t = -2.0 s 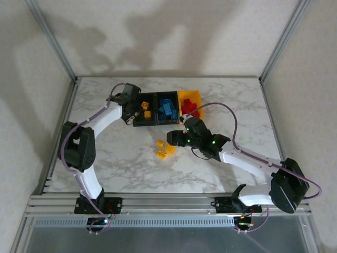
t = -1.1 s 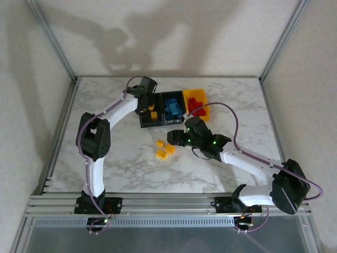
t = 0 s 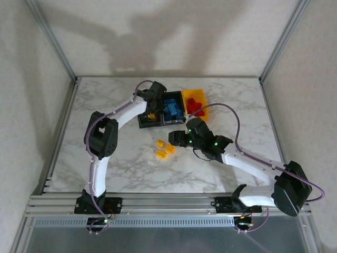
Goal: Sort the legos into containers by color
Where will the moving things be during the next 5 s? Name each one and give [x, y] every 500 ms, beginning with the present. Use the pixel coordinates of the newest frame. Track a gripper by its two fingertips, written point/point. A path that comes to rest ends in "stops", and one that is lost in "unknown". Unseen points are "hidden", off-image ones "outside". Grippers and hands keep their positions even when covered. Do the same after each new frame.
black bin of yellow legos: [150, 111] [150, 111] [147, 110] [145, 109] stops
yellow bin of red legos: [195, 105] [195, 105] [193, 107] [191, 108] stops
long yellow lego brick: [151, 114] [151, 112] [149, 112] [147, 112] [145, 112] hidden [144, 111] stops
square yellow lego brick: [170, 149] [170, 149] [170, 149] [170, 149] [170, 149] [170, 149] [170, 149] [170, 149] [170, 148] [170, 146] [149, 121]
robot's left gripper: [145, 113]/[156, 106] [143, 107]/[155, 100] [131, 126]/[142, 121] [127, 124]/[139, 119] [122, 123]/[134, 118] [142, 133]/[155, 129] [161, 144]/[174, 145] [167, 145]/[179, 146] [170, 150]/[178, 151] [168, 142]/[175, 143] [141, 110]/[148, 108]
robot's right gripper: [170, 136]/[181, 135] [177, 131]/[188, 131] [180, 129]/[191, 130] [179, 130]/[190, 130] [179, 130]/[190, 130] [182, 132]/[193, 132] [188, 133]/[199, 134] [190, 134]/[201, 135] [191, 133]/[202, 134] [197, 134]/[208, 136] [188, 136]/[198, 137]

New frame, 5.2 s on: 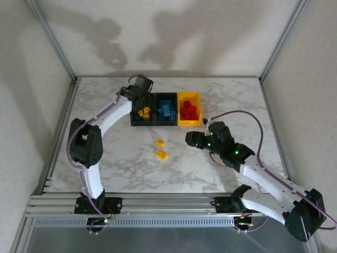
square yellow lego brick: [141, 111] [144, 106] [147, 103] [148, 102] [148, 102] [148, 102] [148, 102] [148, 102] hidden [148, 102] [148, 102]
small yellow lego brick: [160, 143] [160, 143] [160, 143] [160, 143] [160, 143] [160, 143] hidden hidden hidden [143, 108] [143, 106]
robot's left gripper: [140, 103]/[146, 101] [139, 100]/[145, 98] [139, 100]/[149, 96] [140, 106]/[151, 103] [148, 130]/[159, 129] [153, 141]/[164, 141] [156, 143]/[165, 143] [159, 142]/[163, 143] [147, 115]/[152, 114] [138, 99]/[143, 98] [138, 98]/[142, 97]

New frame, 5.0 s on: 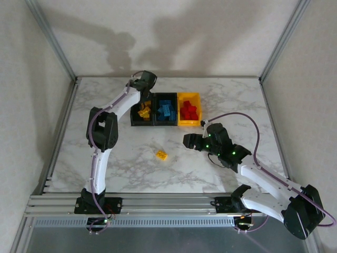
studded yellow lego brick: [162, 155] [162, 155] [162, 155] [162, 155] [162, 155] [162, 155] hidden hidden [140, 113] stops
robot's left gripper: [138, 98]/[142, 97] [136, 99]/[144, 98] [135, 98]/[144, 96] [144, 123]/[155, 122] [156, 144]/[167, 147] [157, 153]/[168, 158] [159, 154]/[166, 157] [148, 128]/[156, 129] [141, 106]/[149, 104] [140, 101]/[147, 100] [137, 101]/[147, 100]
robot's right gripper: [184, 138]/[195, 139] [184, 138]/[195, 138] [183, 137]/[194, 137] [182, 141]/[193, 139] [183, 157]/[193, 155] [184, 158]/[194, 157] [184, 158]/[194, 156] [177, 151]/[186, 150] [171, 146]/[180, 144] stops

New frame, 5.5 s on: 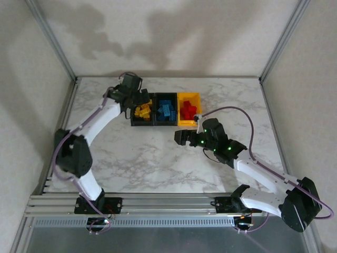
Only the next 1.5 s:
robot's left gripper: [126, 101]/[144, 97] [117, 118]/[135, 112] [88, 114]/[107, 104] [81, 133]/[97, 121]
robot's right gripper: [175, 134]/[190, 133] [185, 112]/[203, 114] [224, 107]/[243, 113] [238, 122]/[256, 130]

